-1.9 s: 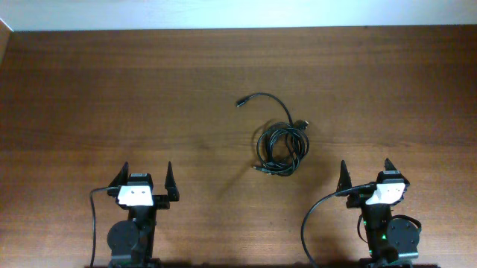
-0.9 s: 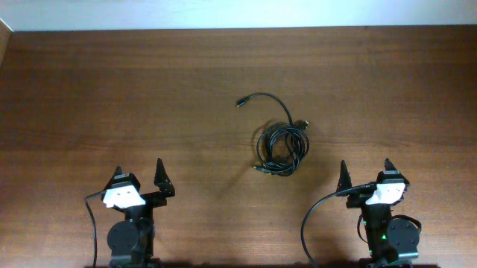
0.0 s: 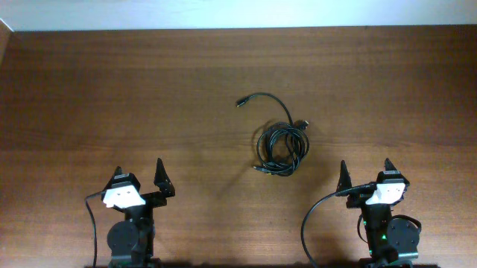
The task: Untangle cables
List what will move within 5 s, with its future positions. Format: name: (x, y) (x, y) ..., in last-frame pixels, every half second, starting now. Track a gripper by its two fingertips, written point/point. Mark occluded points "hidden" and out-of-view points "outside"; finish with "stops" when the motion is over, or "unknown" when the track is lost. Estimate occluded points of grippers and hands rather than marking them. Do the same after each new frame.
thin black cable with gold plugs: (282, 147) (282, 147) (282, 147) (282, 147) (282, 147) (268, 150) (244, 154) (221, 158) (225, 165) (229, 173) (232, 177)
long thick black cable: (278, 138) (278, 138) (278, 138) (278, 138) (278, 138) (264, 141) (239, 145) (215, 150) (218, 157) (221, 163) (224, 168)
medium looped black cable: (284, 147) (284, 147) (284, 147) (284, 147) (284, 147) (270, 150) (247, 154) (224, 158) (228, 165) (232, 172) (235, 176)
robot's left gripper: (121, 167)/(159, 159) (140, 164)/(177, 165) (157, 169)/(193, 175) (214, 160)/(244, 168) (242, 177)/(273, 182) (266, 157)/(290, 161) (304, 165)/(304, 165) (233, 171)/(233, 171) (237, 188)/(237, 188) (238, 188)/(238, 188) (240, 181)/(240, 181)
robot's right gripper: (344, 161)/(384, 159) (344, 161)/(384, 159) (344, 161)/(385, 159) (344, 161)/(385, 159) (344, 161)/(385, 159) (345, 161)/(385, 159) (345, 161)/(385, 159) (345, 161)/(385, 159) (345, 161)/(385, 159) (344, 161)/(384, 159) (324, 168)/(336, 169)

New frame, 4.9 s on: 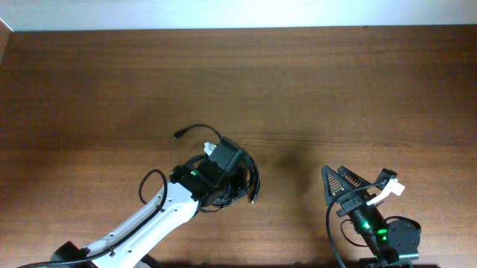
thin black cable with gold plugs: (232, 179) (234, 172) (236, 165) (237, 167) (238, 175) (244, 185) (250, 181) (250, 170) (245, 157) (239, 150) (232, 148)
long thick black cable: (224, 169) (226, 164) (229, 159) (231, 161) (234, 168) (238, 181) (245, 177) (245, 169) (243, 157) (250, 159) (261, 169)
medium looped black cable: (235, 178) (236, 171) (237, 164) (238, 166) (238, 174) (245, 185) (250, 180) (249, 166) (247, 148) (256, 146) (270, 154)
robot's left gripper: (237, 186)/(237, 186) (240, 173)/(240, 173) (252, 158)/(252, 158) (243, 164)/(243, 164) (247, 173)/(247, 173) (253, 179)/(253, 179) (265, 183)/(265, 183) (246, 174)/(246, 174) (250, 152)/(250, 152) (158, 146)/(158, 146) (231, 146)/(261, 154)
robot's right gripper: (324, 167)/(339, 167) (305, 163)/(322, 168) (298, 159)/(315, 166) (296, 163)/(313, 173) (296, 163)/(313, 173) (296, 163)/(313, 173) (296, 163)/(313, 173) (286, 168)/(295, 178) (248, 175)/(256, 200) (316, 135)/(316, 135) (300, 170)/(311, 173)

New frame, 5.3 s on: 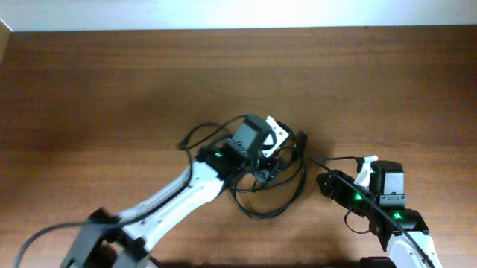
thin black cable with gold plugs: (227, 146) (232, 146) (262, 149) (216, 141) (31, 85) (89, 80) stops
long thick black cable: (268, 176) (275, 162) (268, 153) stops
medium looped black cable: (279, 159) (283, 149) (284, 142) stops
robot's left gripper: (261, 146)/(284, 165) (282, 136)/(282, 136) (231, 127)/(231, 127) (229, 117)/(229, 117) (66, 65)/(66, 65) (72, 85)/(99, 65) (129, 140)/(163, 132) (226, 182)/(261, 183) (237, 178)/(271, 179) (239, 174)/(272, 176) (251, 166)/(274, 166)
robot's right gripper: (319, 177)/(337, 188) (298, 165)/(311, 169) (304, 171)/(324, 187) (307, 170)/(328, 187) stops

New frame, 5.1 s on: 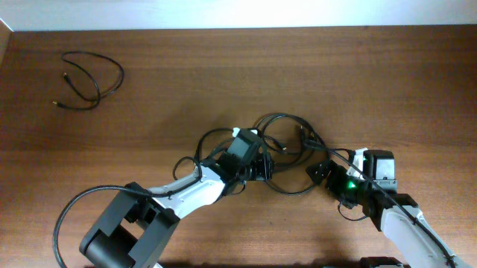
long thick black cable: (268, 153) (270, 158) (270, 163) (263, 169) (265, 168) (259, 173) (249, 184) (253, 186) (255, 186) (237, 168) (222, 161)
medium looped black cable: (284, 142) (285, 140) (286, 139) (283, 141) (282, 142) (271, 142) (260, 141) (263, 141) (264, 141) (264, 115) (264, 107)
robot's left gripper: (256, 165)/(274, 165) (265, 164)/(265, 164) (254, 171)/(254, 171) (236, 183)/(236, 183) (256, 166)/(256, 166) (233, 167)/(233, 167) (241, 169)/(241, 169) (242, 153)/(270, 161) (264, 177)/(279, 157) (277, 140)/(277, 140) (211, 149)/(211, 149)
robot's right gripper: (308, 169)/(329, 186) (308, 169)/(329, 186) (308, 169)/(329, 186) (297, 172)/(311, 191) (293, 190)/(306, 203) (276, 207)/(276, 207) (270, 200)/(270, 200) (270, 203)/(270, 203) (270, 204)/(270, 204) (267, 190)/(276, 185) (294, 175)/(315, 194)

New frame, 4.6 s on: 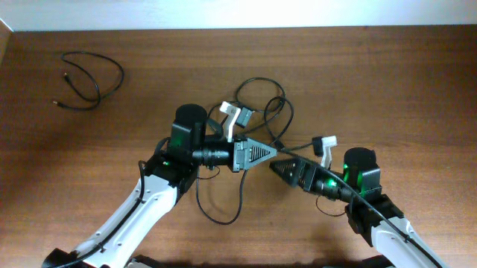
long thick black cable: (233, 164) (219, 160) (206, 156) (192, 153) (178, 167) (186, 162) (186, 162) (182, 141) (193, 143) (193, 150) (168, 153)
robot's left gripper: (276, 151)/(276, 151) (183, 163)/(183, 163) (240, 109)/(240, 109) (231, 117)/(231, 117) (176, 148)/(211, 140) (129, 227)/(153, 190) (117, 255)/(117, 218) (123, 127)/(123, 127) (168, 139)/(184, 133) (149, 146)/(174, 138) (133, 154)/(133, 154)
robot's right gripper: (271, 166)/(284, 171) (297, 181)/(319, 201) (304, 181)/(328, 202) (307, 180)/(331, 201) (308, 179)/(332, 200) (308, 179)/(332, 200) (308, 180)/(332, 201) stops

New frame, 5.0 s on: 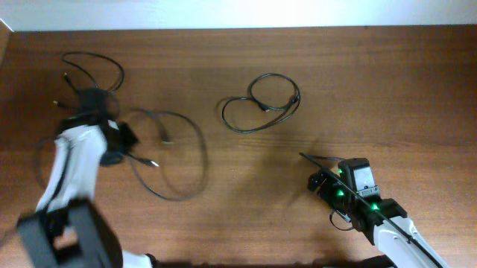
long thick black cable: (168, 153) (113, 163) (68, 171) (63, 171) stops
medium looped black cable: (264, 103) (264, 103) (264, 103) (264, 103) (264, 103) (245, 105) (168, 103) (138, 113) (151, 125) stops
robot's left gripper: (133, 154)/(133, 154) (27, 180)/(27, 178) (126, 148)/(143, 120) (127, 175)/(169, 167) (267, 96)/(294, 118) (272, 97)/(285, 115) (178, 85)/(178, 85) (144, 87)/(181, 92) (119, 178)/(164, 178) (101, 207)/(152, 207) (97, 228)/(148, 225)
robot's right gripper: (311, 178)/(336, 199) (312, 178)/(336, 199) (311, 173)/(335, 195) (303, 176)/(333, 190) (362, 191)/(398, 213) (361, 198)/(398, 220) stops

